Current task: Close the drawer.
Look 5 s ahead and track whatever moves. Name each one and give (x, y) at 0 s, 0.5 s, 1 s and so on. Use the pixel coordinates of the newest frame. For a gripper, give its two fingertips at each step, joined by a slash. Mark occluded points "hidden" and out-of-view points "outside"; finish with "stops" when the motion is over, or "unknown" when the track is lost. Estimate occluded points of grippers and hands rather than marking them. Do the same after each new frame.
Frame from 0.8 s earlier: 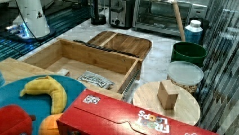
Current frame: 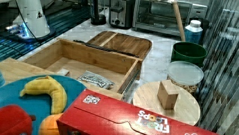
wooden drawer with black handle: (87, 70) (87, 70) (87, 70) (87, 70) (87, 70) (87, 70) (83, 74) (78, 79) (72, 84) (60, 96) (57, 99)
black robot gripper: outside outside outside (116, 26)/(118, 25) (111, 36)/(113, 35) (106, 46)/(107, 45) (105, 53)/(106, 52) (104, 60)/(106, 59) (104, 66)/(106, 65) (92, 78)/(95, 77) (90, 81)/(92, 80)

